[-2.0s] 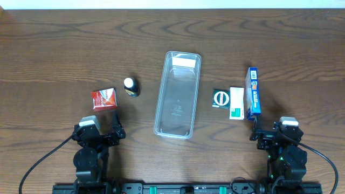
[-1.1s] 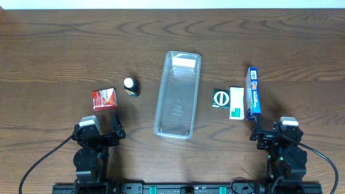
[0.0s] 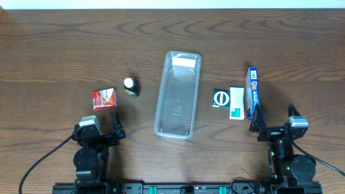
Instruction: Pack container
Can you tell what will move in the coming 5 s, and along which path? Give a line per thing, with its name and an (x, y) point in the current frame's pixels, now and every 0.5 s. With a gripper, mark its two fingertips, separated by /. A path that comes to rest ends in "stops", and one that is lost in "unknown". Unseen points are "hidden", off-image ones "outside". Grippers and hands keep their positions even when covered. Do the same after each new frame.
blue KoolFever box: (253, 93) (253, 93) (253, 93) (252, 93) (235, 86) (194, 72) (176, 79) (178, 83) (188, 89) stops
robot's right gripper: (258, 105)/(288, 104) (258, 85)/(289, 85) (247, 78)/(266, 80) (251, 88)/(258, 89) (249, 71)/(249, 71) (196, 65)/(196, 65) (180, 75)/(180, 75) (174, 75)/(182, 77) (182, 72)/(182, 72) (193, 80)/(193, 80) (198, 81)/(198, 81)

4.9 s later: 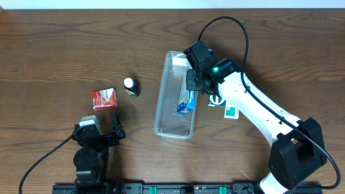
blue KoolFever box: (188, 89) (188, 89) (188, 89) (189, 90) (188, 90) (186, 90) (183, 90) (178, 89) (178, 90) stops
robot's right gripper: (198, 81)/(198, 81) (197, 81)/(197, 81) (192, 78)/(192, 78) (189, 78)/(189, 78) (198, 80)/(198, 80) (192, 78)/(192, 78) (183, 78)/(183, 78) (173, 80)/(174, 79) (173, 89)/(177, 87) (172, 89)/(174, 88) (168, 93)/(169, 92)

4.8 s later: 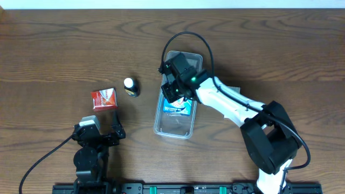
blue KoolFever box: (180, 93) (180, 93) (180, 92) (180, 92) (180, 92) (180, 92) (181, 93) (182, 93) (182, 93) (183, 87) (184, 82)
robot's right gripper: (166, 92)/(167, 92) (173, 96)/(174, 95) (173, 103)/(174, 103) (176, 113)/(176, 113) (177, 116)/(177, 116) (178, 117)/(178, 117) (180, 111)/(180, 111) (179, 112)/(179, 112) (176, 120)/(176, 120) (178, 113)/(178, 113) (180, 103)/(181, 102)

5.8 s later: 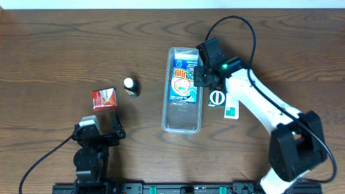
blue KoolFever box: (184, 81) (183, 83) (178, 91) (173, 95) (179, 91) stops
clear plastic container: (183, 90) (182, 92) (179, 101) (174, 105) (179, 102) stops
white and green box: (232, 102) (232, 102) (232, 102) (232, 102) (232, 102) (232, 102) (232, 102) (233, 102) (233, 103) (237, 103) (212, 70)
robot's right gripper: (197, 78)/(208, 79) (200, 86)/(202, 86) (192, 99)/(192, 99) (190, 102)/(190, 102) (197, 99)/(197, 99) (193, 91)/(205, 91) (237, 75)/(260, 80) (230, 96)/(248, 98) (227, 103)/(243, 104) (234, 104)/(241, 105) (206, 72)/(214, 72)

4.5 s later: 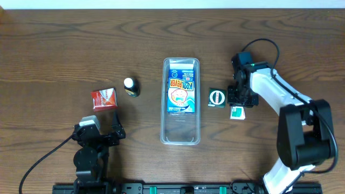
white and green box: (237, 103) (212, 70) (178, 85) (173, 90) stops
dark green box with white ring: (217, 98) (217, 98) hidden hidden hidden (217, 98) (217, 98) (217, 98) (213, 73) (188, 85) (187, 87)
robot's right gripper: (234, 104)/(241, 105) (206, 72)/(214, 72) (171, 90)/(179, 90) (167, 86)/(180, 86) (205, 66)/(222, 69) (215, 86)/(232, 89) (209, 98)/(226, 99) (211, 98)/(224, 99) (206, 71)/(221, 71) (179, 83)/(193, 81) (178, 86)/(195, 85)

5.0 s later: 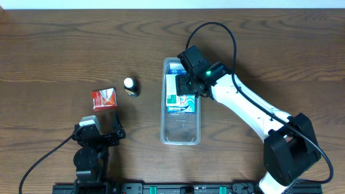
robot's left gripper: (87, 117)/(115, 112) (87, 117)/(115, 112) (87, 117)/(115, 112) (87, 117)/(115, 112) (85, 114)/(113, 109) (62, 90)/(93, 80) (80, 95)/(105, 87) (90, 100)/(114, 97) (92, 101)/(112, 99) (86, 81)/(110, 80) (156, 91)/(178, 98)
robot's right gripper: (178, 86)/(195, 85) (182, 84)/(192, 83) (198, 66)/(214, 66) (282, 52)/(314, 66) (280, 54)/(312, 68) stops

